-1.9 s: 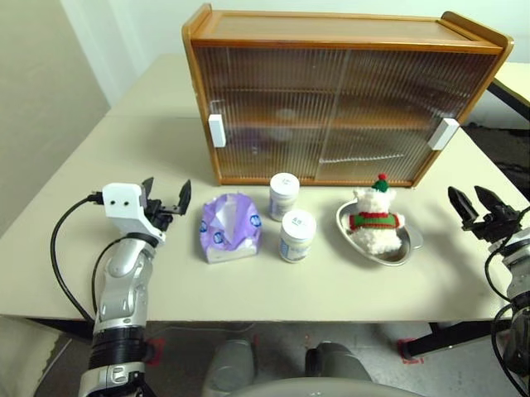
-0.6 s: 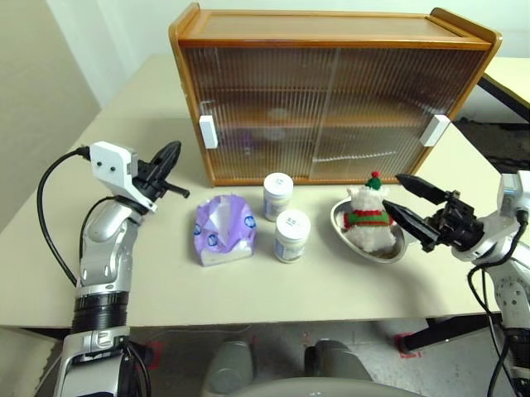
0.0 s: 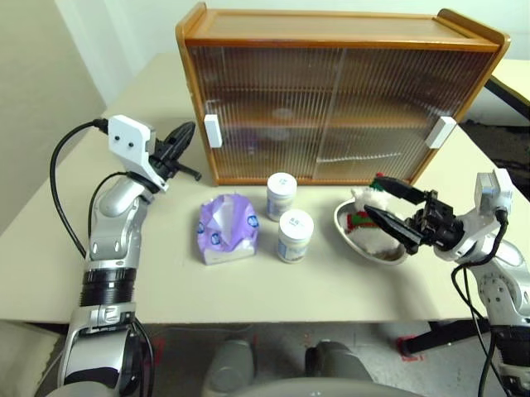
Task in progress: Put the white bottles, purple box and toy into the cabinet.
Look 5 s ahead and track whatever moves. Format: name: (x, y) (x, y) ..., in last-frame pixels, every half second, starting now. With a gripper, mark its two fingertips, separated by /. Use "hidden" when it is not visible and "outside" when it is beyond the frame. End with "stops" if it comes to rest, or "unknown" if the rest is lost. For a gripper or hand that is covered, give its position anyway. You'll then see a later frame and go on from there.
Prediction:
ribbed glass sliding door: (267, 110) (270, 110) (281, 110) (316, 110) (350, 109) (357, 107) (350, 107) (357, 107) stops
purple tissue pack: (228, 228) (228, 228) (228, 228) (226, 229) (221, 230) (216, 233) (211, 234) (214, 232) (218, 228) (221, 219) (233, 160)
white bottle: (281, 197) (281, 197) (281, 197) (278, 197) (273, 197) (268, 197) stops
white bottle: (295, 236) (295, 236) (295, 236) (292, 236) (288, 236) (283, 236) stops
left gripper: (191, 122)/(195, 123) (210, 127)/(212, 129) (218, 125)/(221, 127) (251, 127)/(254, 129) (286, 125)/(289, 126) (292, 119)/(295, 122) (214, 134)/(239, 152) (188, 218)/(184, 223) (210, 218)/(205, 226) (209, 211)/(205, 218) (214, 153)/(211, 161)
right gripper: (364, 206)/(375, 178) (362, 205)/(373, 178) (362, 204)/(373, 177) (360, 202)/(373, 176) (359, 202)/(373, 175) (359, 202)/(373, 175) (359, 199)/(373, 172) (359, 202)/(371, 171) (351, 207)/(363, 176) stops

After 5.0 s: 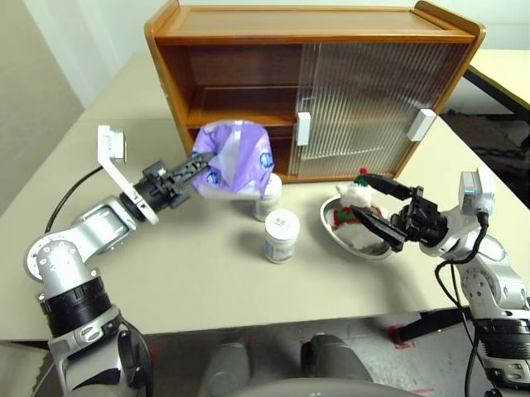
purple tissue pack: (233, 160) (237, 123) (244, 91) (253, 94) (254, 95) (250, 91) (241, 86) stops
left gripper: (214, 153)/(211, 161) (220, 120)/(220, 128) (227, 91)/(230, 98) (237, 74)/(243, 80) (218, 122)/(241, 122) (236, 113)/(247, 114) (239, 104)/(243, 105) (241, 111)/(251, 117) (222, 173)/(246, 196) (236, 196)/(256, 219) (255, 194)/(274, 218)
right gripper: (350, 206)/(362, 175) (355, 197)/(367, 167) (359, 188)/(371, 160) (359, 189)/(372, 162) (359, 192)/(372, 165) (358, 193)/(371, 167) (358, 194)/(371, 168) (358, 194)/(371, 167) (359, 198)/(371, 170) (356, 216)/(362, 180) (351, 219)/(357, 183)

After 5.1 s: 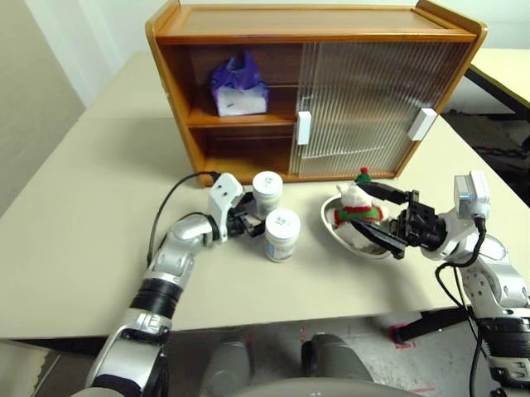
white bottle: (267, 196) (267, 196) (251, 169) (253, 154) (260, 151) (257, 149) (261, 148) (258, 148) (253, 142) stops
left gripper: (259, 194)/(277, 218) (260, 197)/(277, 214) (240, 171)/(267, 183) (242, 160)/(266, 167) (249, 157)/(272, 164) (245, 155)/(271, 161) (246, 151)/(277, 157) (238, 153)/(267, 158) (238, 150)/(255, 154) (234, 148)/(250, 153) (233, 140)/(238, 141)
right gripper: (349, 219)/(356, 184) (347, 221)/(354, 184) (347, 220)/(353, 184) (342, 218)/(349, 182) (341, 218)/(349, 183) (337, 220)/(347, 186) (337, 220)/(347, 186) (336, 220)/(346, 186) (335, 220)/(344, 186) (331, 223)/(340, 190) (330, 223)/(340, 190)

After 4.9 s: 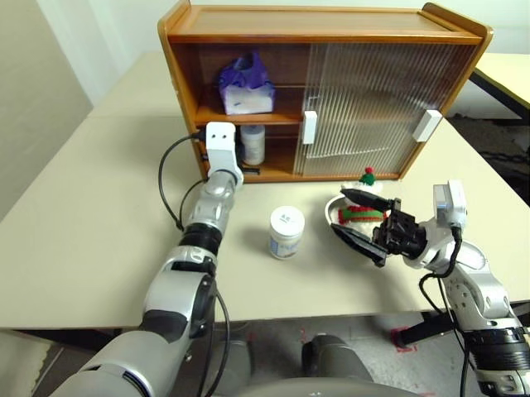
ribbed glass sliding door: (365, 106) (365, 106) (365, 106) (365, 106) (359, 105) (358, 105) (352, 104) stops
purple tissue pack: (247, 86) (247, 86) (247, 86) (247, 86) (241, 86) (239, 86) (234, 87) stops
white bottle: (253, 142) (254, 142) (263, 141) (266, 141) (263, 141) (272, 139) stops
left gripper: (233, 140)/(238, 141) (236, 141)/(241, 142) (244, 140)/(249, 141) (235, 142)/(240, 143) (239, 139)/(244, 140) (256, 141)/(261, 143) (266, 151)/(272, 153) (246, 140)/(251, 141) (239, 150)/(248, 155) (233, 161)/(246, 169) (242, 196)/(253, 219)

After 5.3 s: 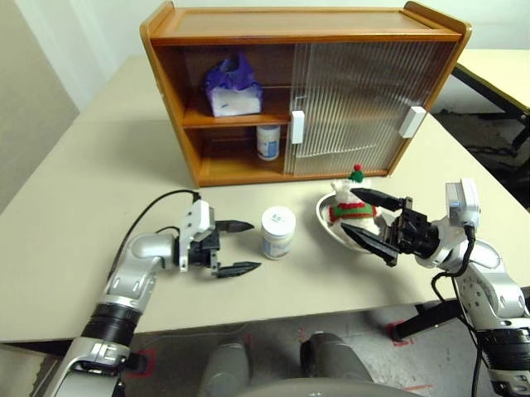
white bottle: (278, 232) (279, 233) (256, 191) (245, 161) (243, 151) (240, 148) (239, 146) (239, 146) (239, 146) (239, 146) (235, 147)
left gripper: (254, 227)/(261, 264) (279, 228)/(284, 259) (249, 191)/(267, 208) (234, 165)/(258, 174) (232, 157)/(255, 163) (228, 153)/(254, 158) (227, 157)/(257, 162) (251, 165)/(275, 173) (300, 154)/(309, 164) (321, 133)/(324, 135) (308, 124)/(311, 126)
right gripper: (340, 223)/(349, 189) (340, 222)/(349, 189) (338, 222)/(347, 189) (335, 221)/(344, 188) (332, 219)/(342, 186) stops

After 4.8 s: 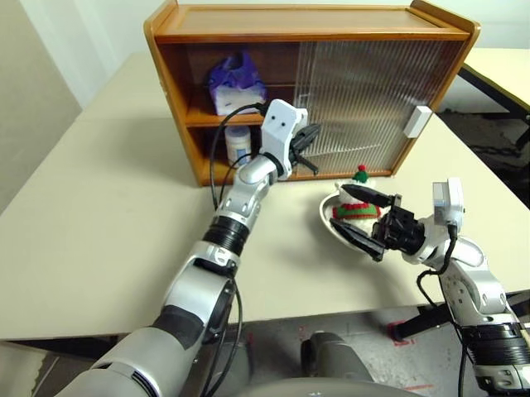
ribbed glass sliding door: (357, 104) (331, 104) (296, 106) (252, 108) (233, 108) (247, 107) stops
purple tissue pack: (238, 86) (223, 87) (219, 89) (221, 88) (227, 88) (237, 86) stops
white bottle: (272, 139) (261, 139) (259, 139) (259, 139) (265, 139) (272, 138) stops
white bottle: (239, 146) (228, 148) (225, 148) (225, 148) (231, 147) (239, 146) stops
left gripper: (317, 125)/(320, 127) (294, 124)/(298, 125) (260, 125)/(264, 126) (216, 127)/(220, 128) (194, 129)/(199, 130) (205, 145)/(238, 162) (218, 191)/(239, 223) (231, 218)/(248, 256) (236, 219)/(252, 258) stops
right gripper: (330, 218)/(340, 186) (330, 218)/(340, 186) (329, 219)/(340, 186) (326, 222)/(336, 188) (324, 222)/(334, 189) (347, 202)/(358, 171) (402, 150)/(406, 145) (432, 118)/(436, 117) (433, 122)/(437, 120) (426, 125)/(429, 123) (429, 127)/(432, 125)

